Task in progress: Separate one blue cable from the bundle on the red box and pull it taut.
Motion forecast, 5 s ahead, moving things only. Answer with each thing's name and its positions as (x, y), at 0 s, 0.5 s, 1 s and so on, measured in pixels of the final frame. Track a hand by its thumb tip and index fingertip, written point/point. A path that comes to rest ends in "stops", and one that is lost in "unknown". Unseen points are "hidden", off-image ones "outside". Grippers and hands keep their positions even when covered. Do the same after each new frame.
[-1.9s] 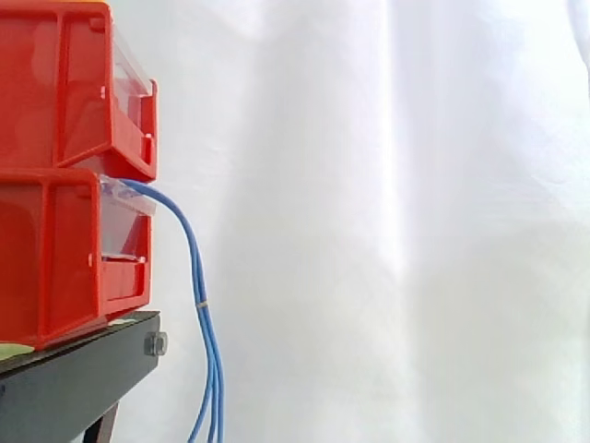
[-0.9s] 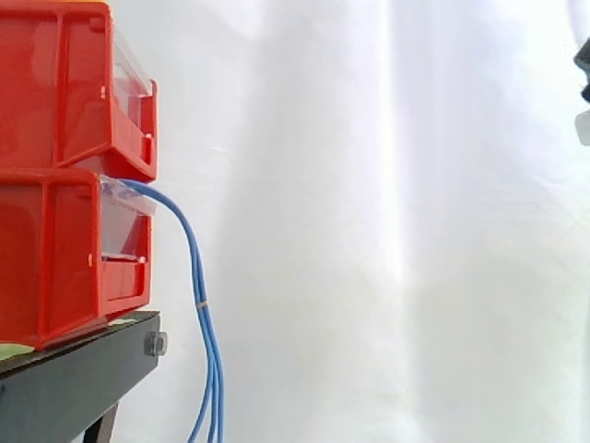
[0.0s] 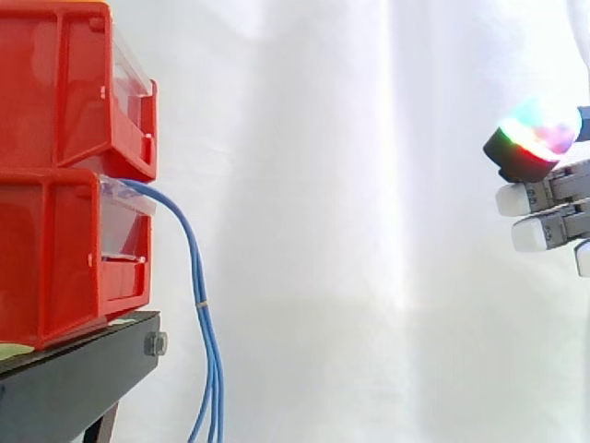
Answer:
five-fingered robot hand: (588, 78)/(533, 131) (588, 63)/(517, 126) (588, 69)/(501, 145) (576, 120)/(467, 200) (551, 182)/(433, 255) (534, 220)/(425, 288) (505, 261)/(407, 321) (452, 287)/(361, 337) (334, 402)/(250, 439) (295, 360)/(204, 416) (288, 343)/(198, 389)

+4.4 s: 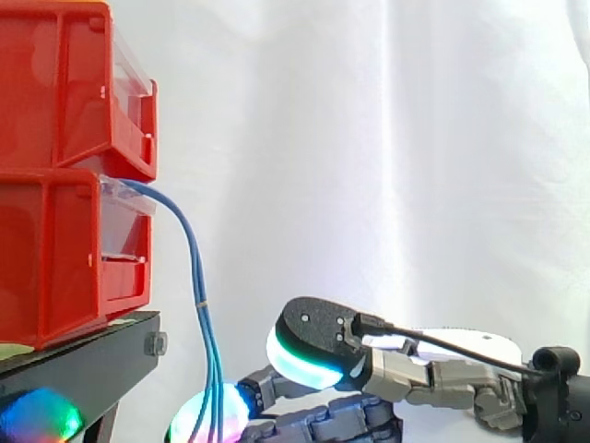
blue cable: (201, 281) (208, 277) (216, 273) (228, 268) (244, 257) (263, 247) (274, 243) (275, 230) (284, 230) (293, 236) (308, 219)
blue cable: (198, 284) (205, 280) (213, 276) (225, 270) (242, 260) (261, 250) (271, 245) (271, 231) (279, 231) (289, 238) (304, 221)
blue cable: (195, 286) (203, 282) (211, 278) (223, 272) (241, 262) (257, 251) (265, 244) (267, 230) (274, 229) (283, 236) (293, 216)
five-fingered robot hand: (297, 364)/(205, 421) (289, 347)/(199, 395) (281, 330)/(193, 369) (284, 295)/(197, 334) (292, 267)/(210, 302) (304, 244)/(229, 287) (315, 222)/(242, 282) (317, 207)/(243, 265) (327, 245)/(256, 266) (334, 224)/(266, 274) (349, 224)/(282, 252)

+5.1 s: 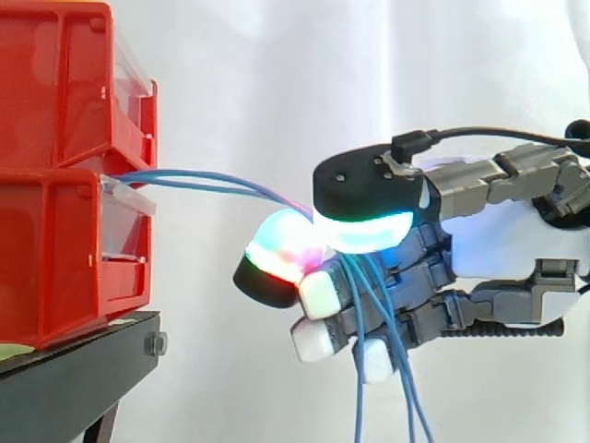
blue cable: (312, 215) (312, 227) (312, 229) (320, 213) (326, 211) (325, 210) (323, 209) (329, 226) (343, 206) (364, 158) (364, 150)
blue cable: (307, 216) (308, 228) (308, 231) (318, 214) (322, 213) (321, 212) (319, 211) (326, 228) (340, 208) (359, 162) (362, 156)
blue cable: (295, 210) (300, 224) (301, 227) (309, 210) (313, 209) (313, 208) (312, 207) (317, 226) (331, 206) (350, 166) (361, 155)
clear plastic bin flap: (125, 220) (125, 283) (125, 295) stops
five-fingered robot hand: (352, 229)/(286, 246) (383, 218)/(305, 273) (376, 229)/(309, 279) (390, 203)/(315, 254) (383, 216)/(319, 252) (382, 220)/(319, 254) (384, 220)/(318, 255) (422, 259)/(331, 275) (418, 224)/(348, 257) (461, 216)/(380, 216) (445, 151)/(388, 206)

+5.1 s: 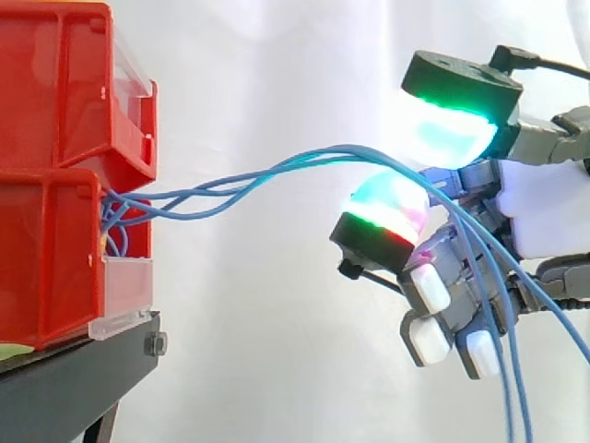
blue cable: (363, 150) (365, 151) (367, 153) (367, 155) (363, 158) (380, 167) (378, 166) (378, 164) (346, 175) (346, 173) (343, 221)
blue cable: (361, 157) (360, 163) (361, 167) (368, 170) (364, 178) (360, 187) (352, 194) (249, 291) (210, 297) (211, 294) (205, 301)
blue cable: (363, 155) (345, 166) (329, 176) (326, 180) (321, 192) (313, 229) (304, 235) (242, 287) (172, 316) (167, 314) (163, 316)
five-fingered robot hand: (438, 135)/(388, 206) (461, 182)/(391, 206) (469, 203)/(393, 207) (430, 140)/(392, 209) (442, 154)/(392, 212) (449, 154)/(391, 209) (465, 181)/(390, 209) (427, 122)/(396, 203) (424, 146)/(396, 205) (429, 150)/(396, 206) (445, 195)/(418, 251)

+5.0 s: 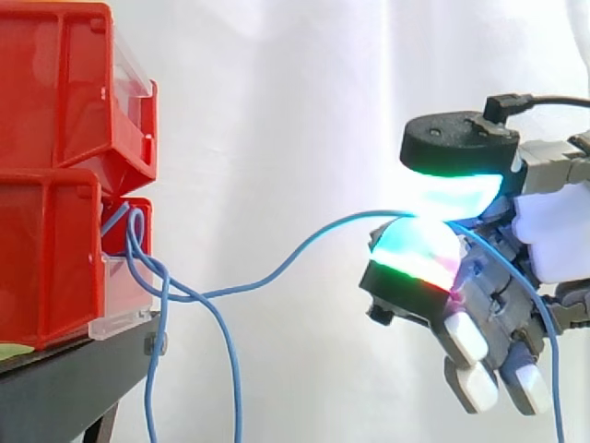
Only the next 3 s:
blue cable: (343, 221) (348, 263) (355, 244) (362, 224) (367, 209) stops
blue cable: (205, 301) (234, 297) (237, 292) (239, 286) (242, 281) stops
blue cable: (163, 316) (196, 306) (192, 305) (188, 304) stops
five-fingered robot hand: (445, 195)/(418, 251) (489, 231)/(467, 286) (499, 203)/(475, 255) (510, 175)/(483, 225) (518, 152)/(489, 200) stops

